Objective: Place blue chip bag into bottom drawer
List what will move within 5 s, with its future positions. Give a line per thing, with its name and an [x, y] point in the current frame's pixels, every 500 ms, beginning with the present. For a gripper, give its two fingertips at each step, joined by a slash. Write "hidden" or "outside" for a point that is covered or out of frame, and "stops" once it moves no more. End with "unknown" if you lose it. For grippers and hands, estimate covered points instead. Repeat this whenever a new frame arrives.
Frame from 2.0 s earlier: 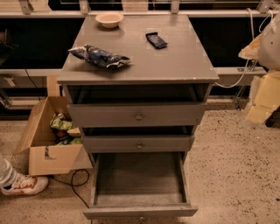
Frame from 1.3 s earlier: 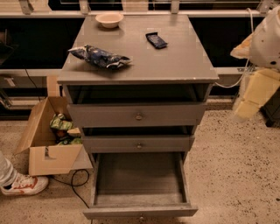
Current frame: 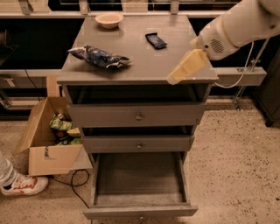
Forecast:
robot gripper: [171, 81]/[190, 43] [154, 75]/[176, 41] [137, 71]/[161, 39] [127, 70]/[150, 39] [120, 68]/[142, 38] [114, 66]/[136, 38] [109, 65]/[130, 37] [103, 66]/[124, 38] [95, 67]/[117, 39] [94, 67]/[114, 40] [97, 66]/[113, 42]

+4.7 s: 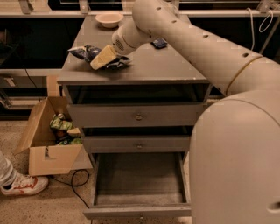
blue chip bag: [100, 57] [101, 56] [103, 54] [106, 52] [113, 53] [122, 55] [131, 55] [135, 56] [143, 74] [148, 99] [150, 116]
robot gripper: [93, 67]/[112, 40] [99, 65]/[113, 43] [104, 62]/[113, 46] [112, 59]/[117, 48] [122, 60]/[127, 50] [132, 64]/[139, 55] [141, 66]/[149, 57] [145, 67]/[153, 58] [154, 83]/[162, 72] [161, 107]/[167, 96] [162, 123]/[168, 113]

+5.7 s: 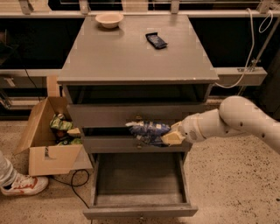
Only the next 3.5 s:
blue chip bag: [150, 133] [150, 151] [150, 168] [148, 170] [145, 176] [142, 179] stops
robot gripper: [162, 139]/[167, 129] [161, 156]/[165, 147] [159, 172]/[163, 165] [158, 174]/[162, 167] [153, 180]/[157, 173] [149, 184]/[153, 177] stops

